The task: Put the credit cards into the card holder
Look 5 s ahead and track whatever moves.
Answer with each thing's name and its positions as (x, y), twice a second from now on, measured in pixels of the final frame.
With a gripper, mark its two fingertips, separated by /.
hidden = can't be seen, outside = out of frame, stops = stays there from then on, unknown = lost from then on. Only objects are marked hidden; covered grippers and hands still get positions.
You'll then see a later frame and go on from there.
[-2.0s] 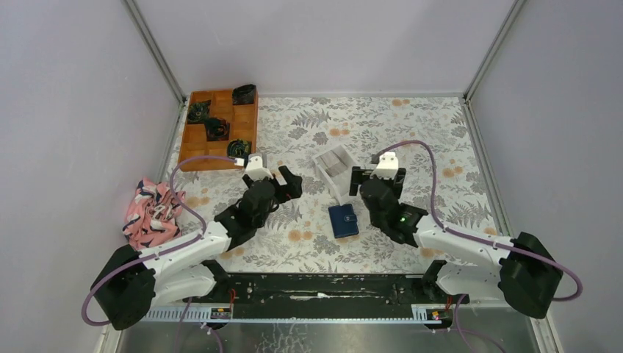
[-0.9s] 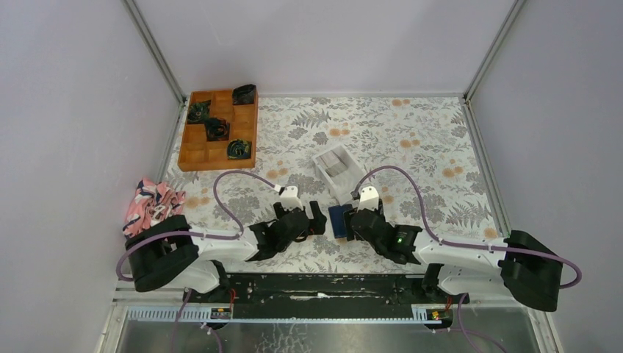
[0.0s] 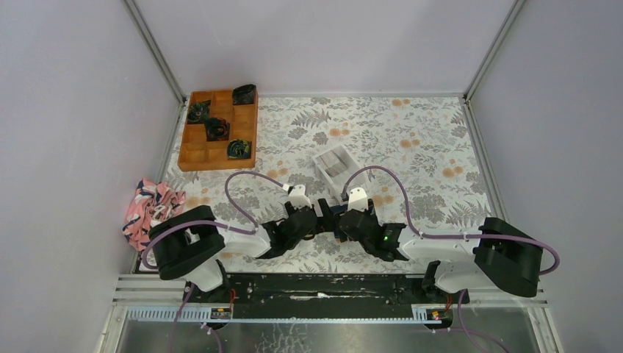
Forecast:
robot's left gripper: (314, 216)/(336, 214) (317, 214)/(338, 211) (318, 212)/(335, 209) (322, 211)/(334, 208) (322, 210)/(333, 207) (323, 210)/(333, 207) (329, 215)/(343, 213) (337, 212)/(347, 210) (345, 210)/(350, 209) (352, 212)/(354, 211) (352, 212)/(353, 212)
robot's right gripper: (341, 225)/(360, 217) (342, 222)/(361, 215) (342, 222)/(361, 215) (341, 220)/(359, 214) (344, 219)/(355, 215) (349, 217)/(355, 215) (350, 217)/(354, 215) (356, 217)/(359, 216) (361, 219)/(363, 218) stops

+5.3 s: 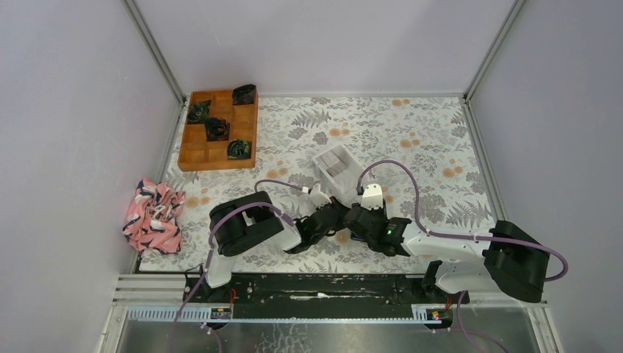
blue card holder: hidden hidden hidden hidden hidden (352, 233) (328, 225) (323, 220) (318, 216) stops
robot's left gripper: (351, 214)/(353, 213) (349, 216)/(350, 216) (346, 218)/(346, 218) (345, 219)/(345, 218) (344, 219)/(345, 219) (337, 222)/(338, 221) (312, 215)/(313, 215) (296, 206)/(307, 194) (280, 207)/(295, 195) (286, 190)/(298, 181) (298, 185)/(308, 178)
robot's right gripper: (362, 220)/(375, 217) (362, 222)/(373, 220) (361, 225)/(372, 224) (359, 228)/(370, 226) (363, 229)/(366, 229) (371, 228)/(372, 228) (363, 218)/(364, 218) (350, 215)/(358, 214) (341, 175)/(360, 173) (335, 154)/(351, 151) (330, 156)/(345, 155)

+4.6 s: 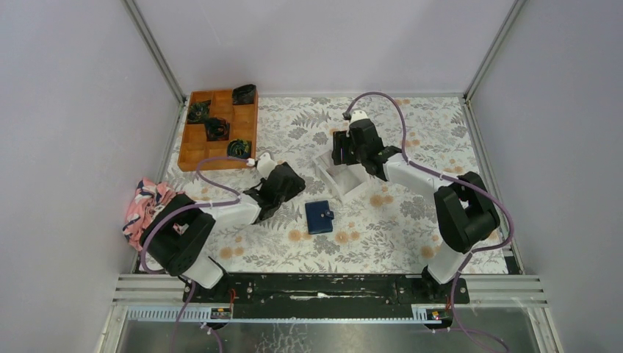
robot's left gripper: (290, 186)/(301, 179) (301, 183)/(311, 177) (308, 180)/(318, 175) (309, 178)/(319, 172) (309, 178)/(319, 172) (309, 178)/(320, 172) (311, 176)/(321, 171) (311, 177)/(321, 171) (311, 177)/(321, 171) (304, 174)/(318, 166) (295, 175)/(315, 168)
robot's right gripper: (333, 155)/(349, 153) (329, 155)/(344, 154) (329, 155)/(341, 155) (330, 154)/(339, 154) (332, 150)/(338, 150) (331, 154)/(342, 154) (332, 154)/(339, 154) (335, 153)/(338, 153) (338, 151)/(339, 151) (343, 149)/(343, 149) (347, 146)/(347, 146)

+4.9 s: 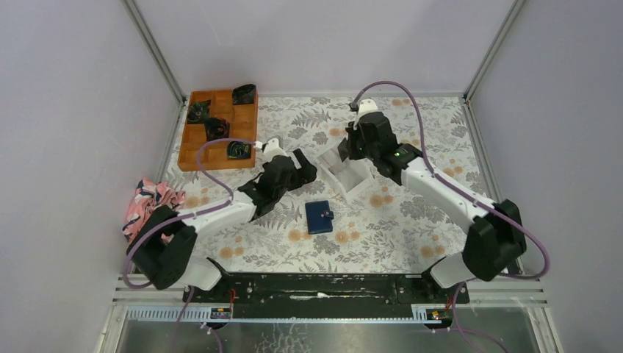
black credit card: (344, 149) (344, 185) (339, 195) (335, 205) (334, 209) (333, 211) (328, 207) (326, 203) (328, 201) (329, 203) (323, 203)
robot's left gripper: (294, 175)/(314, 167) (302, 178)/(319, 177) (322, 186)/(334, 194) (324, 195)/(331, 201) (328, 206)/(331, 209) (331, 207)/(331, 207) (325, 202)/(325, 202) (322, 197)/(322, 197) (324, 197)/(324, 197) (324, 196)/(325, 196) (309, 202)/(313, 199)
robot's right gripper: (347, 145)/(347, 145) (349, 180)/(349, 180) (342, 199)/(342, 199) (339, 201)/(339, 201) (339, 201)/(339, 201) (338, 199)/(338, 199) (340, 191)/(346, 190) (337, 199)/(342, 198) (331, 201)/(335, 200) (330, 201)/(330, 201) (327, 203)/(327, 203)

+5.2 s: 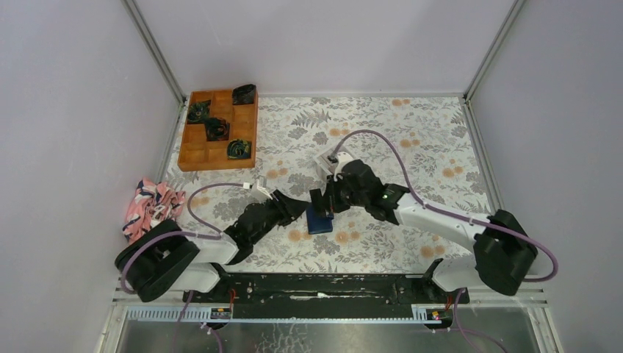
black credit card: (317, 202) (317, 207) hidden hidden (339, 209) (338, 212) (337, 214) (335, 215) (334, 215) stops
robot's left gripper: (304, 203)/(308, 201) (299, 210)/(302, 209) (300, 213)/(304, 212) stops
robot's right gripper: (320, 204)/(320, 204) (324, 207)/(324, 207) (336, 206)/(336, 206) (343, 210)/(343, 210) (341, 210)/(341, 210) (337, 213)/(337, 213) (338, 215)/(338, 215) (337, 215)/(337, 215) (335, 215)/(335, 215) stops

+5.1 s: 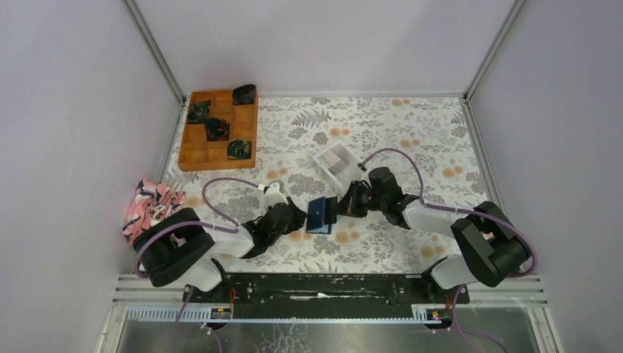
robot's left gripper: (304, 214)/(306, 213) (307, 215)/(309, 215) (312, 216)/(313, 216) (317, 215)/(318, 214) (316, 214)/(320, 214) (295, 223)/(301, 221) (297, 220)/(302, 219) (307, 214)/(311, 213) (309, 219)/(309, 219) stops
robot's right gripper: (332, 211)/(332, 211) (327, 213)/(327, 213) (321, 214)/(321, 214) (322, 214)/(322, 214) (321, 212)/(321, 212) (316, 213)/(316, 213) (314, 214)/(314, 214) (315, 214)/(315, 214) (318, 216)/(318, 216) (320, 218)/(320, 218) (326, 217)/(326, 216)

